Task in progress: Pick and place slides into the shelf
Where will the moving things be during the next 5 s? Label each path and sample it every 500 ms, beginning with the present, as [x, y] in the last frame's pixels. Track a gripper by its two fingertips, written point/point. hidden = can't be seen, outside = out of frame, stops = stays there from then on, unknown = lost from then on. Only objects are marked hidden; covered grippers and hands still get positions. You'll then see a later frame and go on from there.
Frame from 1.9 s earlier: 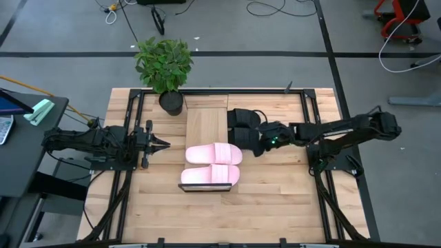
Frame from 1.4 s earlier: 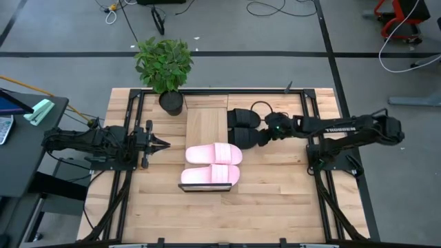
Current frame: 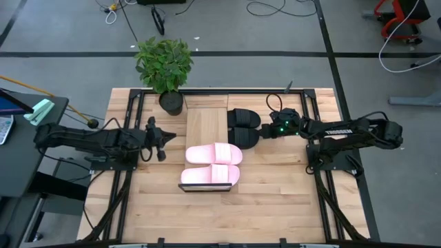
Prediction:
black slide sandal: [234, 138] [234, 138] [232, 138] [231, 137] [231, 137] [235, 137] [242, 137] [249, 136] [266, 132] [280, 135] [283, 136]
robot's right gripper: [253, 132]/[256, 132] [246, 132]/[249, 132] [243, 133]/[245, 132] [243, 134]/[245, 133] [243, 133]/[244, 132] [244, 133]/[244, 133] [256, 134]/[256, 134] [263, 132]/[263, 132] [276, 129]/[276, 129] [285, 115]/[285, 115] [295, 124]/[296, 123]

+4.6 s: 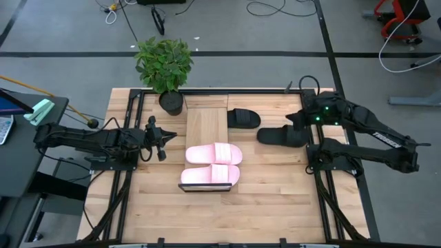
black slide sandal: [283, 136] [283, 136] [283, 136] [283, 136] [283, 136] [283, 136] [276, 135] [270, 133] [269, 133] [272, 133] [279, 125]
robot's right gripper: [285, 116]/[285, 116] [296, 126]/[299, 125] [294, 133]/[303, 130] [291, 131]/[302, 130] [291, 132]/[301, 132] [291, 134]/[302, 134] [285, 135]/[294, 137] [279, 130]/[283, 130] [281, 129]/[281, 129] [284, 131]/[284, 131] [291, 121]/[291, 121]

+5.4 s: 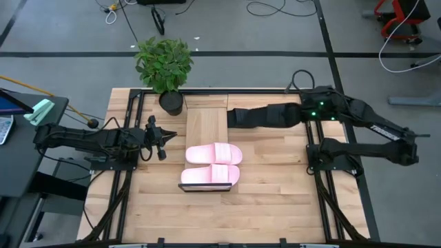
black slide sandal: [274, 116] [239, 120] [227, 118] [223, 121] [215, 126] [214, 131] stops
robot's right gripper: [282, 114]/[282, 114] [249, 117]/[249, 117] [233, 115]/[233, 115] [234, 118]/[234, 118] [227, 125]/[227, 125] [227, 129]/[227, 129] [228, 133]/[228, 133] [229, 134]/[229, 134] [229, 136]/[230, 136] [233, 134]/[234, 134] [251, 120]/[253, 119]

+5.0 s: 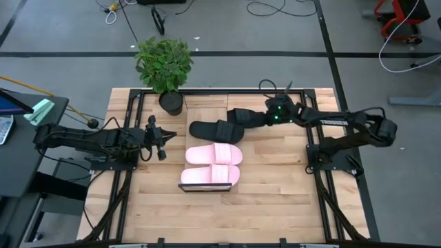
black slide sandal: [235, 118] [235, 118] [235, 118] [235, 118] [238, 119] [246, 119] [250, 115] [254, 112] [248, 110] [234, 109] [227, 106]
robot's right gripper: [251, 120]/[253, 119] [249, 115]/[253, 115] [245, 115]/[250, 116] [243, 114]/[246, 115] [245, 115]/[246, 115] [261, 112]/[261, 112] [277, 107]/[277, 107] [273, 111]/[273, 111] [260, 111]/[260, 111] [244, 109]/[244, 109] [236, 107]/[236, 107]

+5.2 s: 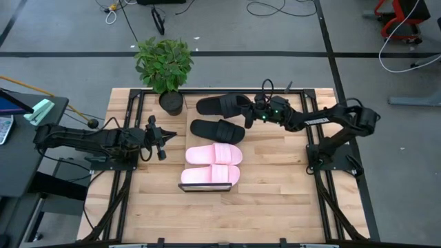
black slide sandal: [225, 105] [215, 108] [216, 109] [217, 111] [216, 112] [217, 113] [217, 113] [216, 112] [217, 110] [220, 107] [220, 108]
robot's right gripper: [234, 107]/[234, 106] [223, 109]/[223, 109] [225, 110]/[225, 110] [226, 112]/[226, 112] [224, 110]/[224, 110] [229, 113]/[229, 113] [230, 114]/[231, 114] [224, 107]/[224, 107] [225, 107]/[225, 107] [231, 103]/[231, 103] [230, 109]/[230, 109]

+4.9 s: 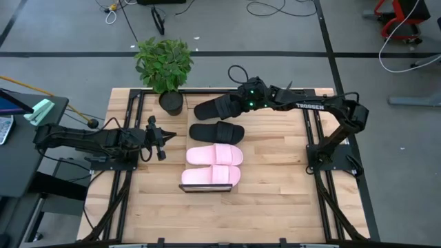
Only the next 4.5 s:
black slide sandal: [220, 107] [221, 110] [222, 111] [220, 113] [216, 115] stops
robot's right gripper: [229, 107]/[229, 107] [230, 113]/[230, 113] [232, 114]/[232, 114] [231, 116]/[231, 116] [229, 118]/[229, 118] stops

